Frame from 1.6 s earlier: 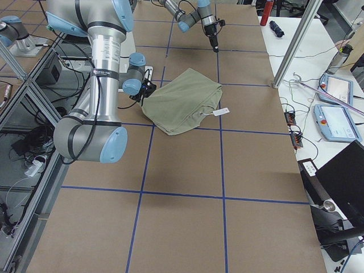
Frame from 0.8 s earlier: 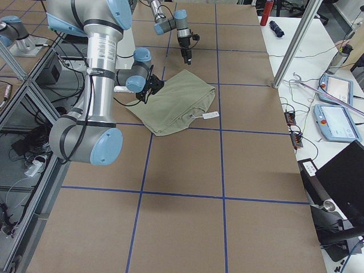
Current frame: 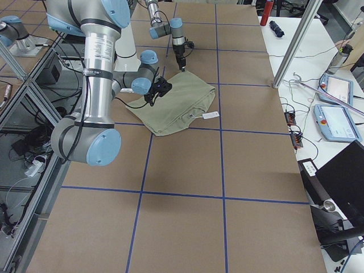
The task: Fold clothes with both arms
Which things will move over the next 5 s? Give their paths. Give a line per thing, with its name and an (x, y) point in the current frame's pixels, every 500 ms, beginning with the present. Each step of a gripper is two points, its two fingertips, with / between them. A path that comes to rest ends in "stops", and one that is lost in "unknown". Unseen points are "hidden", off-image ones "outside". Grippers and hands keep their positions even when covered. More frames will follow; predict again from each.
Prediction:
olive green shirt: (173, 103) (174, 103) (175, 102) (186, 96) (199, 89) (212, 82) stops
robot's left gripper: (181, 70)/(183, 72) (182, 71)/(183, 73) (186, 71)/(186, 71) (200, 64)/(200, 64) (230, 59)/(230, 59) (245, 63)/(245, 63) (243, 61)/(245, 63) (239, 59)/(240, 61) (237, 60)/(239, 61) stops
robot's right gripper: (163, 95)/(152, 104) (163, 95)/(152, 104) (163, 95)/(152, 104) (163, 94)/(152, 103) (163, 92)/(153, 102) (166, 89)/(156, 98) (173, 86)/(163, 96) (178, 87)/(168, 94) (180, 87)/(170, 93) (181, 88)/(172, 95) (180, 91)/(172, 96)

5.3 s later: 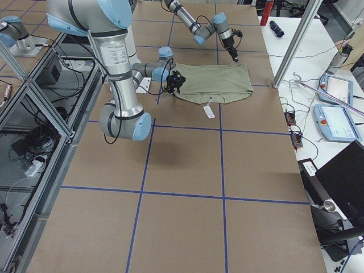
robot's left gripper: (235, 61)/(237, 63) (234, 61)/(236, 63) (234, 61)/(236, 62) (230, 61)/(232, 62) (226, 60)/(228, 61) stops

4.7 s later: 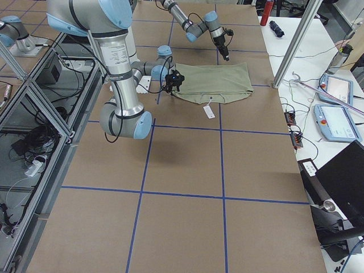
robot's left gripper: (226, 60)/(228, 61) (225, 60)/(227, 61) (225, 60)/(227, 61) (215, 61)/(217, 61) (198, 62)/(201, 62) (181, 63)/(184, 63) (173, 63)/(176, 64) (172, 64)/(175, 65) (172, 65)/(175, 67) (175, 66)/(176, 66) (179, 64)/(179, 64)
robot's right gripper: (178, 91)/(172, 95) (176, 92)/(175, 92) (178, 91)/(178, 91) (177, 90)/(177, 90) (171, 88)/(171, 88) (169, 88)/(169, 88) (168, 88)/(168, 88) (169, 88)/(169, 88) (170, 88)/(170, 88) stops

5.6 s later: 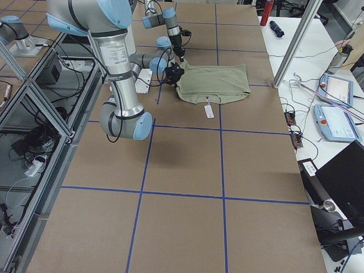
olive green shirt: (213, 82) (219, 83) (224, 84) (226, 83) (228, 83) stops
robot's left gripper: (183, 62)/(183, 62) (203, 54)/(203, 54) (226, 54)/(226, 54) (238, 56)/(239, 56) (241, 59)/(241, 59) (244, 54)/(247, 55) (245, 45)/(247, 47) (234, 23)/(233, 25) (225, 5)/(223, 9) outside/(215, 4) outside/(208, 1)
robot's right gripper: (176, 88)/(176, 88) (194, 85)/(194, 85) (224, 84)/(224, 84) (241, 85)/(241, 85) (244, 90)/(244, 90) (249, 90)/(245, 96) (254, 95)/(249, 106) (251, 122)/(248, 137) (232, 149)/(233, 167) (215, 156)/(215, 174) (210, 158)/(209, 176)

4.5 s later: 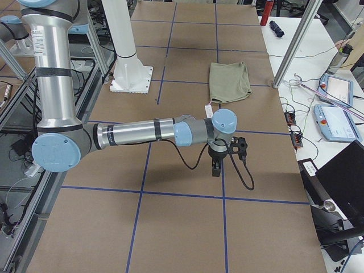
robot's left gripper: outside/(214, 4) outside/(207, 1) outside/(205, 0) outside/(205, 2) stops
robot's right gripper: (215, 156)/(215, 174) (210, 158)/(209, 176) (202, 162)/(201, 180) (202, 160)/(200, 178) (201, 159)/(199, 178) (202, 158)/(200, 177) (202, 158)/(201, 176) (203, 158)/(201, 176) (203, 157)/(202, 175) (204, 156)/(203, 174) (208, 153)/(206, 170)

